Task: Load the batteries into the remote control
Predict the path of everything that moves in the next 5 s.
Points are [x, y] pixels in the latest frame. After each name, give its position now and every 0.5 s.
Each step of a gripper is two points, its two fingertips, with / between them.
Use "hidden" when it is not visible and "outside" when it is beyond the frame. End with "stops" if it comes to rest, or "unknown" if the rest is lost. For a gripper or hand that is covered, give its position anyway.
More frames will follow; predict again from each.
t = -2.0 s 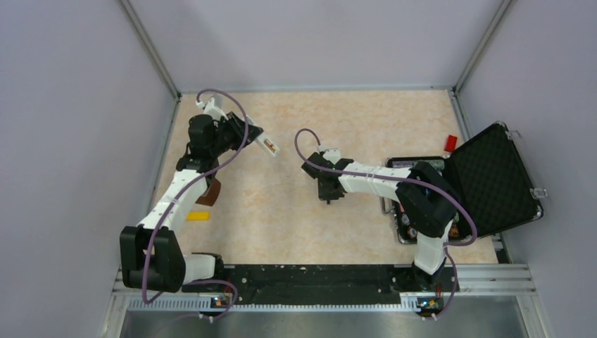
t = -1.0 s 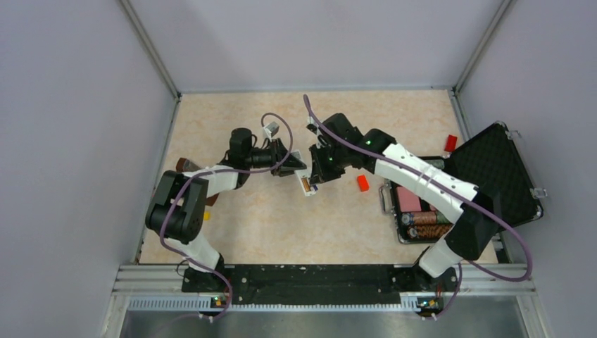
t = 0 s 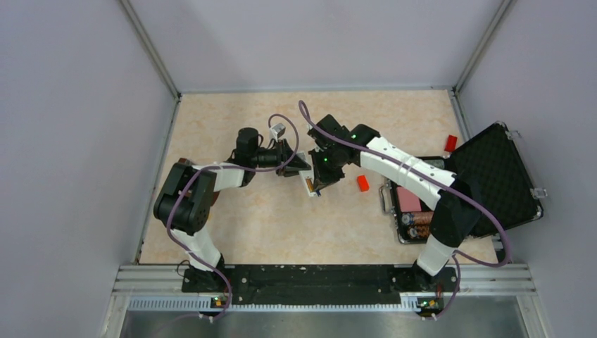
white remote control: [307, 175] [308, 176] [308, 179] [308, 179] [308, 178] [310, 175] [312, 161] [313, 141] [314, 133] stops
dark blue battery: [316, 190] [318, 190] [319, 190] [317, 189] [317, 188] [318, 185] [321, 170] [322, 151] [323, 139] stops
robot's left gripper: [310, 170]/[311, 167] [311, 171]/[312, 168] [310, 176]/[311, 174] [311, 175]/[312, 172] [311, 175]/[313, 172] [312, 173]/[313, 170] [314, 165]/[315, 162] [317, 137]/[317, 133] [316, 126]/[315, 122] stops
robot's right gripper: [317, 188]/[317, 188] [318, 188]/[319, 188] [319, 187]/[320, 187] [317, 189]/[318, 189] [315, 188]/[319, 187] [312, 183]/[323, 181] [315, 170]/[335, 169] [316, 143]/[332, 149] [319, 132]/[331, 140] [324, 130]/[330, 135] [324, 133]/[328, 136]

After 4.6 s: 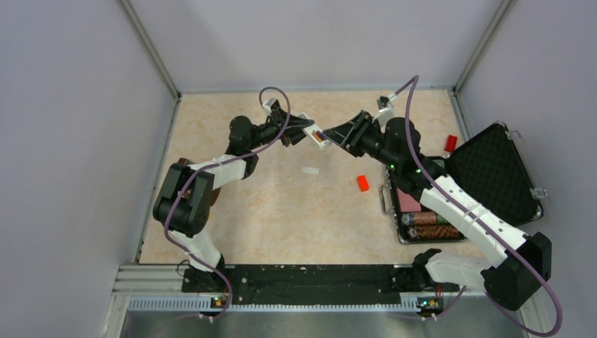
white remote control: [314, 131] [313, 132] [313, 134] [313, 135] [313, 140] [308, 144] [285, 166] [285, 193] stops
dark blue battery: [322, 135] [320, 137] [319, 139] [320, 142] [322, 150] [316, 154] [294, 173] [294, 199] stops
robot's left gripper: [316, 126]/[314, 122] [315, 128]/[314, 123] [314, 128]/[313, 124] [315, 130]/[314, 126] [316, 135]/[316, 132] [311, 137]/[312, 134] [283, 159]/[285, 157] [285, 184]/[288, 182] [279, 193]/[286, 184] [263, 204]/[271, 192] [270, 171]/[279, 164]
robot's right gripper: [324, 131]/[330, 135] [323, 133]/[327, 135] [321, 135]/[324, 137] [320, 139]/[326, 143] [320, 145]/[324, 147] [318, 141]/[329, 147] [326, 152]/[335, 154] [300, 181]/[316, 172] [292, 192]/[307, 180] [310, 169]/[320, 168] [317, 169]/[322, 170]

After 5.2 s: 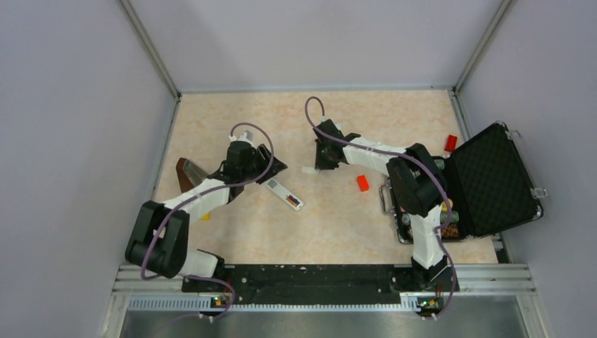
robot's left gripper: [277, 172]/[286, 166] [290, 173]/[295, 170] [281, 170]/[286, 167] [273, 165]/[277, 162] [273, 168]/[277, 164] [273, 168]/[277, 165] [272, 169]/[276, 166] [268, 168]/[272, 164] [258, 161]/[262, 157] [256, 163]/[260, 159] [256, 166]/[260, 162]
robot's right gripper: [317, 168]/[320, 168] [318, 168]/[318, 168] [317, 167]/[322, 166] [318, 160]/[319, 160] [320, 170]/[321, 170] [318, 166]/[319, 165] [315, 172]/[315, 171] [308, 169]/[318, 161] [308, 174]/[314, 164] [310, 181]/[315, 172] [312, 179]/[318, 173]

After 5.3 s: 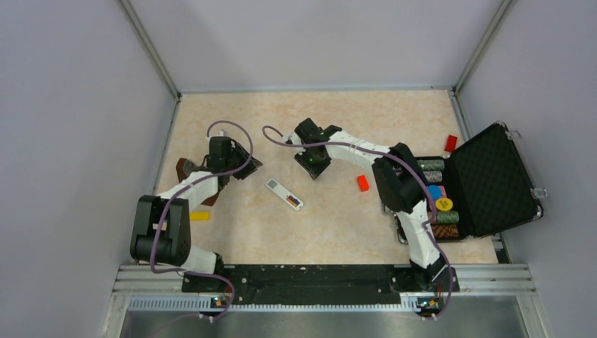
robot's left gripper: [256, 168]/[260, 164] [261, 165]/[267, 159] [268, 169]/[275, 162] [272, 172]/[279, 164] [265, 168]/[272, 160] [261, 169]/[270, 160] [256, 166]/[264, 158] [255, 165]/[264, 157] [259, 165]/[267, 157] [274, 172]/[282, 164] [284, 170]/[291, 161]

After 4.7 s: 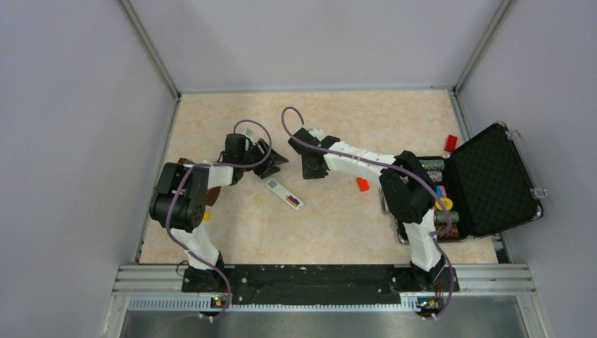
robot's left gripper: [280, 169]/[287, 160] [283, 170]/[290, 161] [281, 169]/[288, 161] [278, 169]/[286, 161] [276, 172]/[284, 164] [273, 168]/[282, 161] [269, 166]/[277, 158] [269, 164]/[277, 157] [272, 164]/[280, 156] [281, 165]/[288, 157] [292, 160]/[298, 152]
robot's right gripper: [310, 177]/[315, 177] [309, 171]/[319, 170] [308, 165]/[311, 164] [312, 176]/[314, 176] [318, 187]/[326, 182] [312, 172]/[326, 165] [318, 179]/[327, 175] [320, 180]/[326, 177] [321, 179]/[325, 177] [318, 171]/[322, 169] [308, 172]/[313, 171]

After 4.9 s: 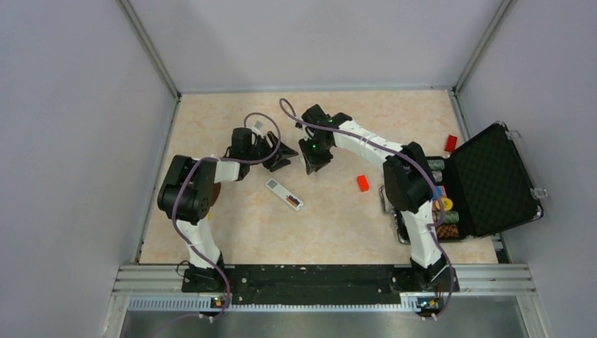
white battery cover: [312, 174] [302, 168] [298, 165] [298, 168] [293, 171] [296, 175] [296, 176] [297, 179] [304, 192] [292, 219] hidden
robot's left gripper: [290, 161]/[297, 153] [297, 163]/[303, 156] [300, 160]/[300, 160] [295, 164]/[295, 164] [290, 165]/[290, 165] [294, 173]/[294, 173] [294, 173]/[294, 173] [290, 179]/[295, 171] [260, 177]/[274, 168] [242, 183]/[252, 176] [244, 187]/[253, 182]
robot's right gripper: [310, 172]/[314, 171] [304, 172]/[308, 171] [300, 171]/[305, 170] [303, 175]/[314, 168] [298, 190]/[306, 174] [291, 180]/[298, 164] [292, 182]/[294, 174] [293, 178]/[293, 177] [302, 188]/[303, 187] [291, 219]/[291, 218] [290, 209]/[290, 209]

